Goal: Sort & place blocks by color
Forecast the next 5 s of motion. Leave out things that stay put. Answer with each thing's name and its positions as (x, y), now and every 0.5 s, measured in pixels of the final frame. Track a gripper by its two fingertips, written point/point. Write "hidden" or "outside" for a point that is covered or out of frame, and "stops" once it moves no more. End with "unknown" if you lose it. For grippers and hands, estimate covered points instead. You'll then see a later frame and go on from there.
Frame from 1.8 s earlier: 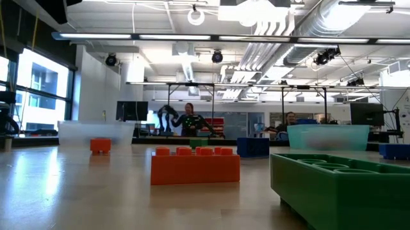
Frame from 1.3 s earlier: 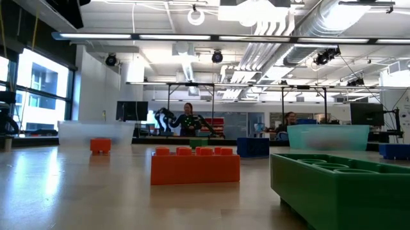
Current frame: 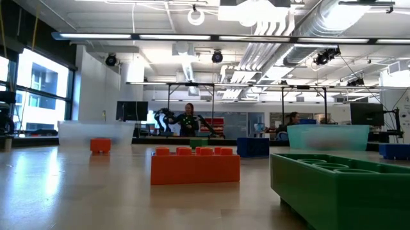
blue toy brick: hidden hidden hidden hidden hidden hidden hidden (191, 20) (157, 59) (125, 87) (113, 107)
robot's left gripper: outside outside outside outside outside outside outside (198, 16)/(200, 12) (158, 62)/(162, 61) (124, 89)/(129, 89) (113, 110)/(118, 110)
robot's right gripper: outside outside outside outside outside outside outside outside/(211, 14) (213, 17)/(220, 29) (216, 23)/(224, 36) (214, 28)/(222, 40)

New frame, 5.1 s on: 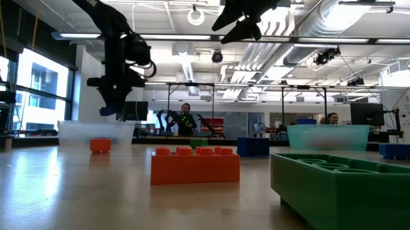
blue toy brick: (111, 109) (107, 124) (108, 136) stops
long orange toy brick: (195, 167) (195, 167) (195, 167) (195, 167) (195, 167) (195, 167) (195, 167) (195, 166) (199, 162) (225, 142) (245, 114)
robot's left gripper: (112, 112)/(117, 113) (107, 125)/(113, 127) (99, 125)/(108, 128) (104, 96)/(113, 96) (106, 55)/(115, 43) (104, 45)/(110, 32) (104, 45)/(110, 31) (104, 45)/(110, 33) (104, 46)/(110, 33) (105, 46)/(111, 34) (114, 45)/(121, 34)
robot's right gripper: (213, 31)/(221, 43) (203, 41)/(209, 56) (195, 43)/(201, 60) (196, 32)/(200, 52) (210, 19)/(205, 47) (217, 65)/(205, 85) (210, 119)/(194, 129) (205, 177)/(190, 171) (206, 174)/(201, 175) (226, 147)/(223, 147) (248, 115)/(247, 113)

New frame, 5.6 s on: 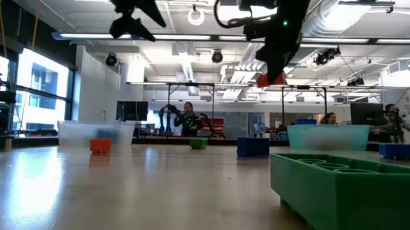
long orange toy brick: (271, 79) (295, 66) (307, 77) (310, 93) (314, 109) (322, 127) (331, 144) stops
green toy brick: (199, 144) (199, 144) (199, 144) (199, 144) (199, 144) (199, 144) (199, 144) (199, 144) (199, 144) (194, 135) (190, 126)
robot's left gripper: (157, 41)/(166, 28) (185, 66)/(195, 56) (194, 73)/(204, 62) (190, 67)/(200, 58) (189, 76)/(199, 68) (196, 112)/(209, 105) (191, 122)/(205, 118) (192, 135)/(207, 132) (191, 135)/(206, 132) (192, 145)/(205, 143) (195, 144)/(200, 143)
robot's right gripper: (270, 83)/(272, 79) (293, 71)/(296, 68) (305, 80)/(309, 78) (310, 91)/(315, 90) (314, 111)/(318, 110) (311, 121)/(315, 120) (309, 122)/(317, 119) stops

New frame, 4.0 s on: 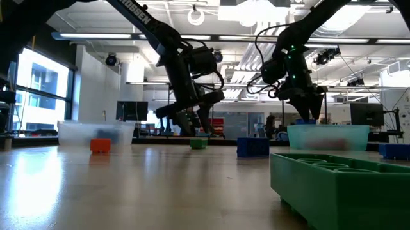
green toy brick: (199, 144) (194, 135) (190, 126) (186, 118) (155, 66) (92, 20) hidden hidden hidden hidden hidden
robot's left gripper: (191, 135)/(206, 132) (192, 145)/(205, 143) (195, 144)/(200, 143) (183, 116)/(187, 115) (156, 68)/(158, 65) (95, 28)/(94, 22) outside outside outside outside outside
robot's right gripper: (308, 122)/(317, 120) (308, 122)/(317, 120) (309, 121)/(318, 118) (302, 102)/(311, 101) (288, 93)/(298, 94) (283, 90)/(292, 92) (277, 88)/(288, 91) (274, 82)/(287, 87) (275, 78)/(288, 83) (276, 76)/(288, 82) (275, 75)/(283, 81)

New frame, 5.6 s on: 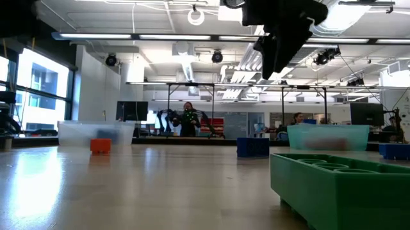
blue toy brick: (253, 148) (253, 148) (253, 148) (251, 147) (230, 125) (207, 89) (198, 51) (189, 14) (184, 7) (180, 5) (178, 2)
robot's left gripper: (46, 35)/(37, 0) (111, 23)/outside (120, 31)/(126, 9) (126, 37)/(133, 19) (132, 47)/(141, 34) (145, 44)/(154, 35) (159, 22)/(168, 13) (165, 9)/outside (166, 11)/(174, 1) (167, 7)/outside outside
robot's right gripper: (276, 74)/(266, 79) (268, 106)/(252, 106) (269, 147)/(253, 143) (263, 156)/(256, 154) (251, 147)/(248, 146) (208, 93)/(207, 94) (193, 34)/(192, 36) (180, 8)/(179, 10) (172, 12)/(172, 15) (170, 7)/(170, 10) (167, 2)/(167, 5)

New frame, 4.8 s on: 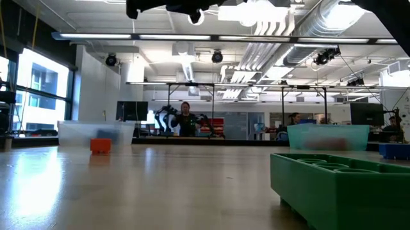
blue toy brick: (178, 2) (177, 2) (164, 26) (120, 84) (114, 103) (107, 122) (102, 138) stops
robot's left gripper: outside outside (168, 24)/(170, 22) (125, 83)/(127, 83) (113, 110)/(116, 111) (106, 114)/(112, 116) (104, 113)/(113, 116) (109, 102)/(116, 102) (122, 79)/(128, 74) (129, 74)/(135, 67) (133, 71)/(139, 64)
robot's right gripper: (168, 1)/(168, 5) (168, 2)/(167, 7) (176, 25)/(177, 32) (199, 45)/(203, 55) (207, 46)/(211, 58) (239, 54)/(242, 63) (235, 46)/(244, 54) (252, 48)/(266, 55) (334, 76)/(331, 77) outside outside

